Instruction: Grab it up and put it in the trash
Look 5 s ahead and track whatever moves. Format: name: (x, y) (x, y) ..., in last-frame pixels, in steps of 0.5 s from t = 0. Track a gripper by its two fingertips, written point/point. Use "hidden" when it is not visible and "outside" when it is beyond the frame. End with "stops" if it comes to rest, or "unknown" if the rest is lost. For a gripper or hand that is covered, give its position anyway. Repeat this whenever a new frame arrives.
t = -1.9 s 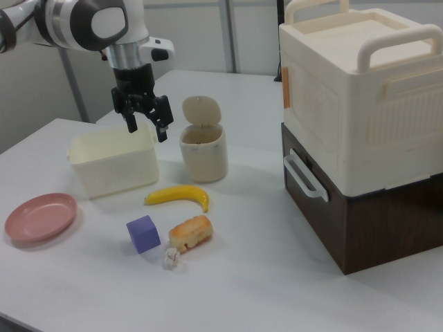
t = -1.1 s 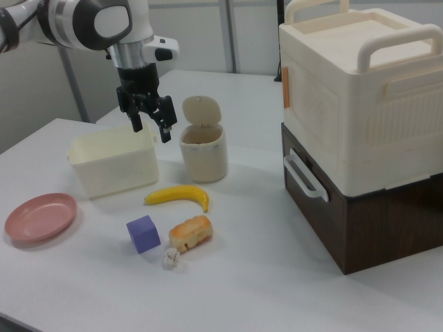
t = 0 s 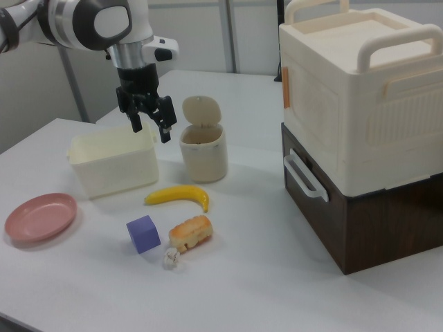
crumpled white paper ball: (172, 258) (172, 258) (172, 258) (172, 258) (172, 259) (171, 259) (167, 257) (161, 270) (159, 279) (159, 284) (156, 288)
gripper: (166, 141)/(140, 131) (165, 148)/(138, 139) (178, 190)/(147, 184) (185, 231)/(155, 227) (192, 246)/(164, 243) (194, 257)/(171, 254) (184, 260)/(163, 258) (170, 260)/(163, 260) (178, 231)/(170, 230) (181, 251)/(152, 246) (172, 277)/(141, 274)

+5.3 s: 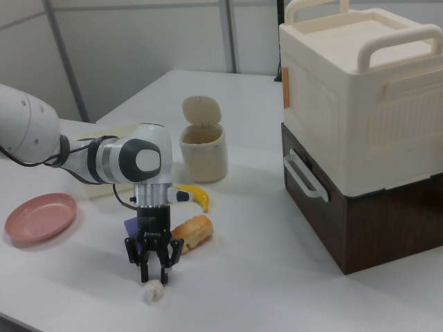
crumpled white paper ball: (154, 290) (154, 294) (154, 293) (153, 293) (153, 293) (152, 293) (153, 286) (175, 225) (203, 151) hidden hidden
gripper: (166, 283)/(146, 282) (157, 283)/(156, 283) (170, 277)/(152, 276) (177, 276)/(139, 273) (168, 286)/(139, 284) (161, 292)/(142, 290) (156, 291)/(149, 290) (172, 204)/(165, 204) (208, 135)/(204, 134) (216, 133)/(212, 132) (216, 124)/(197, 120)

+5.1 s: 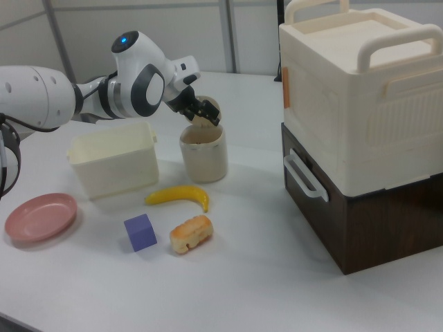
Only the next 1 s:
gripper: (217, 123)/(194, 119) (188, 131)/(165, 126) (160, 139)/(132, 133)

